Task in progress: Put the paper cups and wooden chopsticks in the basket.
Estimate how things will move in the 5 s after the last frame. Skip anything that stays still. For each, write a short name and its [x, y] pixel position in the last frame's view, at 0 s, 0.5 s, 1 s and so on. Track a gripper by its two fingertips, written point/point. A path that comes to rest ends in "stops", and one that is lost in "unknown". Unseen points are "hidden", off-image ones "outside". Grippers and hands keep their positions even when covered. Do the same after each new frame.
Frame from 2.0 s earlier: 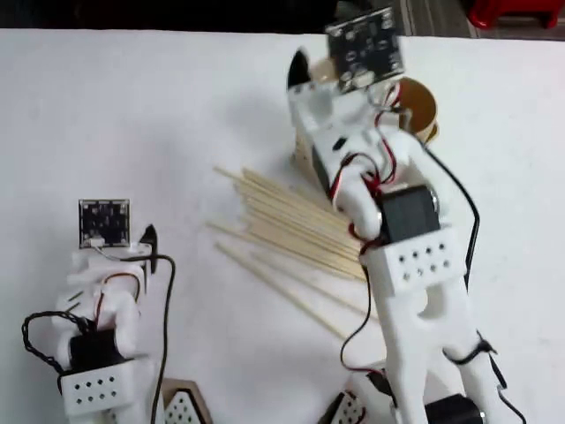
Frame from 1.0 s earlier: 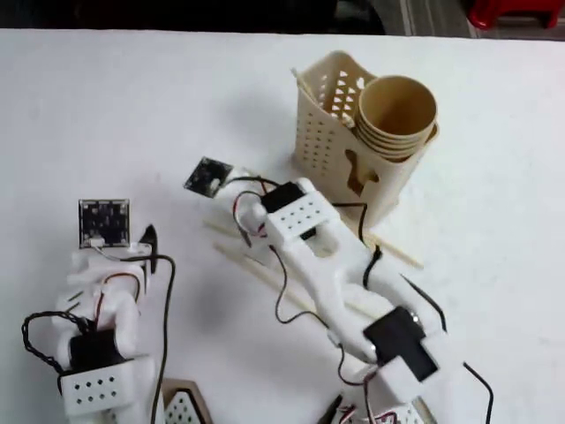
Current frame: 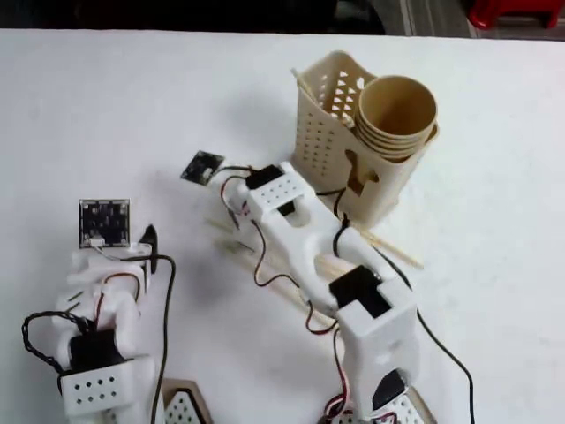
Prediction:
wooden chopstick: [320, 259] [309, 241] [313, 189] [327, 128] [341, 67] [332, 83] [323, 99] stops
left gripper: [119, 226]/[151, 224] [119, 226]/[151, 224] [119, 226]/[151, 224] [119, 226]/[151, 224] [119, 226]/[151, 224] [121, 220]/[155, 218] [123, 213]/[160, 212] [153, 211]/[182, 227] [214, 229]/[227, 270] [254, 256]/[254, 304] [273, 257]/[277, 305]
right gripper: [263, 243]/[273, 228] [253, 208]/[258, 201] [268, 143]/[273, 139] [304, 72]/[310, 69] [340, 0]/[347, 0] [362, 34]/[382, 32] [384, 67]/[417, 64] [388, 119]/[415, 114] [422, 155]/[439, 154] [463, 164]/[474, 166] [479, 179]/[487, 181]

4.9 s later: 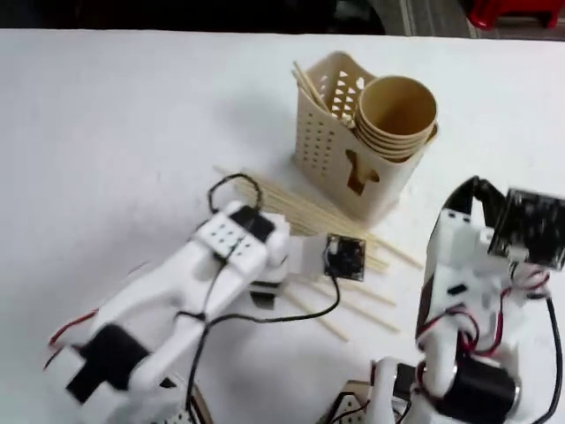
wooden chopstick: [282, 292] [283, 289] [288, 276] [284, 265] [267, 257] [240, 249] [236, 230] [258, 167] [283, 107] [308, 48] [340, 26]
wooden chopstick: [325, 292] [325, 292] [324, 280] [317, 269] [303, 260] [277, 250] [270, 226] [285, 157] [300, 103] [315, 48] [344, 30]
wooden chopstick: [280, 255] [280, 255] [280, 259] [274, 259] [257, 252] [231, 246] [227, 228] [250, 167] [278, 107] [307, 46] [342, 24]
wooden chopstick: [321, 270] [321, 270] [326, 270] [322, 265] [306, 255] [280, 245] [272, 220] [287, 150] [302, 99] [317, 47] [346, 30]
left gripper: [269, 257]/[272, 307] [289, 257]/[295, 299] [295, 261]/[299, 283] [291, 261]/[294, 270] [274, 252]/[274, 261] [246, 244]/[246, 254] [242, 224]/[244, 233] [262, 159]/[266, 167] [285, 98]/[291, 105] [307, 38]/[315, 43] [343, 11]/[351, 15]
right gripper: [475, 177]/[483, 178] [493, 188]/[501, 191] stops

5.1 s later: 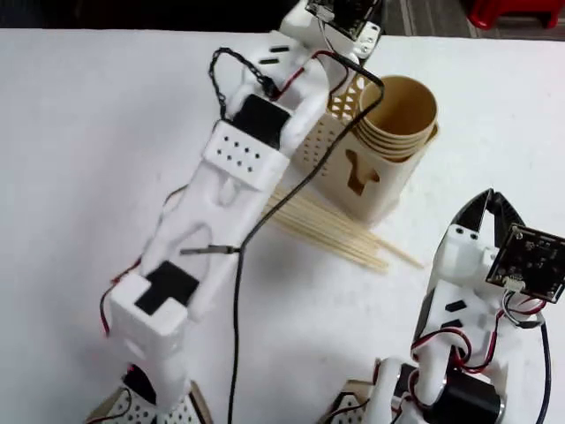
wooden chopstick: [348, 26] [348, 37] [338, 64] [338, 73] [339, 83] stops
wooden chopstick: [351, 31] [350, 42] [329, 88] [327, 91] stops
wooden chopstick: [350, 25] [351, 35] [358, 95] [360, 96] stops
wooden chopstick: [353, 31] [355, 42] [388, 99] [385, 103] [381, 106] stops
wooden chopstick: [305, 221] [305, 221] [305, 221] [305, 221] [305, 221] [305, 221] [305, 221] [305, 221] [304, 223] [301, 220] [295, 206]
wooden chopstick: [309, 229] [309, 229] [309, 229] [309, 229] [309, 229] [309, 229] [309, 229] [309, 229] [308, 229] [305, 227] [300, 217]
wooden chopstick: [314, 242] [314, 242] [314, 242] [314, 242] [314, 242] [314, 242] [314, 242] [314, 242] [314, 242] [314, 245] [314, 254]
left gripper: [351, 11]/[360, 14] [348, 11]/[365, 11] [311, 13]/[368, 35] [255, 10]/[293, 24] [199, 7]/[219, 13] [98, 56]/[107, 57] [46, 123]/[53, 124] [68, 169]/[74, 170] [111, 198]/[117, 198] [137, 217]/[143, 217] [155, 228]/[161, 228]
right gripper: [490, 188]/[497, 191] [490, 188]/[497, 191] [490, 188]/[497, 191] [451, 190]/[462, 190] [413, 192]/[426, 189] [323, 214]/[337, 203] [268, 227]/[281, 210] [268, 224]/[282, 205] [278, 220]/[289, 205] [278, 210]/[283, 203] [271, 190]/[276, 184]

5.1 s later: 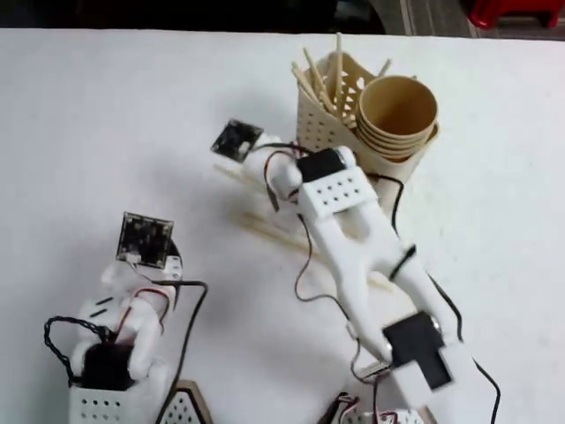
wooden chopstick: [364, 97] [364, 97] [364, 97] hidden hidden [346, 90] [346, 90] [346, 90] [346, 90] [346, 90] hidden
wooden chopstick: [294, 203] [291, 194] [257, 92] [340, 53] hidden [325, 95] stops
wooden chopstick: [299, 215] [299, 232] [254, 257] stops
right gripper: [270, 185]/[275, 180] [268, 165]/[275, 160] [245, 76]/[252, 72] [331, 12]/[339, 11] [321, 22]/[355, 19] [254, 121]/[282, 101] [265, 214]/[284, 192] [263, 223]/[280, 202] [264, 216]/[273, 204] [255, 195]/[260, 189] [275, 134]/[280, 130]

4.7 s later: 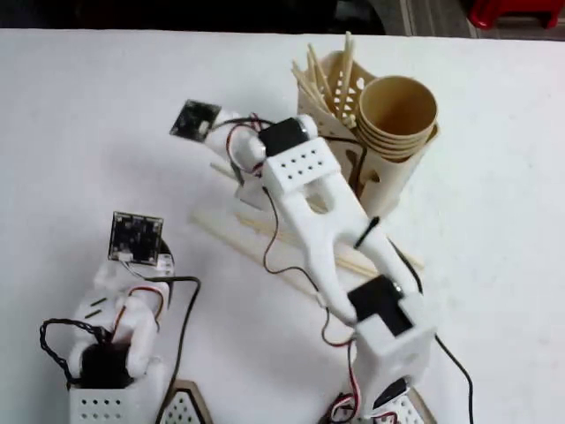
wooden chopstick: [284, 201] [284, 201] [284, 201] [284, 201] [284, 201] [284, 201] [284, 201] [284, 201] [275, 214] [267, 232] [267, 236]
wooden chopstick: [312, 207] [312, 207] [312, 207] [312, 207] [312, 207] [312, 207] [312, 207] [312, 207] [307, 214] [299, 225] [290, 214]
wooden chopstick: [357, 227] [357, 227] [357, 227] [357, 227] [357, 227] [357, 227] [357, 227] [356, 227] [355, 233] [353, 252] [323, 253]
wooden chopstick: [312, 249] [312, 249] [312, 249] [312, 249] [312, 249] [312, 249] [312, 249] [312, 249] [312, 249] [309, 257] [308, 260]
right gripper: [248, 184]/[252, 178] [293, 100]/[298, 97] [337, 17]/[344, 16] [353, 4]/[380, 0] [323, 12]/[359, 5] [278, 149]/[303, 132] [278, 182]/[302, 163] [278, 202]/[302, 182] [272, 210]/[291, 191] [269, 212]/[277, 203] [258, 189]/[263, 183]

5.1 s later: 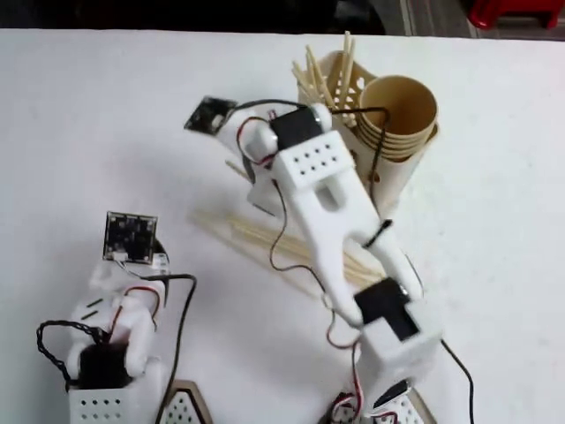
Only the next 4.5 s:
wooden chopstick: [288, 210] [284, 158] [308, 87] [342, 65] [334, 95] [332, 98] [331, 101] stops
wooden chopstick: [316, 252] [301, 246] [301, 246] [301, 246] [301, 246] [301, 246] [301, 246] [301, 249] [300, 252] [300, 256]
left gripper: [143, 230]/[149, 231] [143, 230]/[149, 231] [143, 230]/[149, 231] [143, 230]/[149, 231] [143, 230]/[149, 231] [135, 230]/[141, 230] [126, 230]/[132, 230] stops
right gripper: [255, 184]/[260, 178] [253, 129]/[259, 124] [285, 49]/[293, 45] [339, 4]/[354, 2] [346, 7]/[377, 4] [312, 101]/[338, 90] [278, 196]/[298, 177] [264, 237]/[281, 217] [263, 244]/[277, 225] [263, 251]/[274, 233]

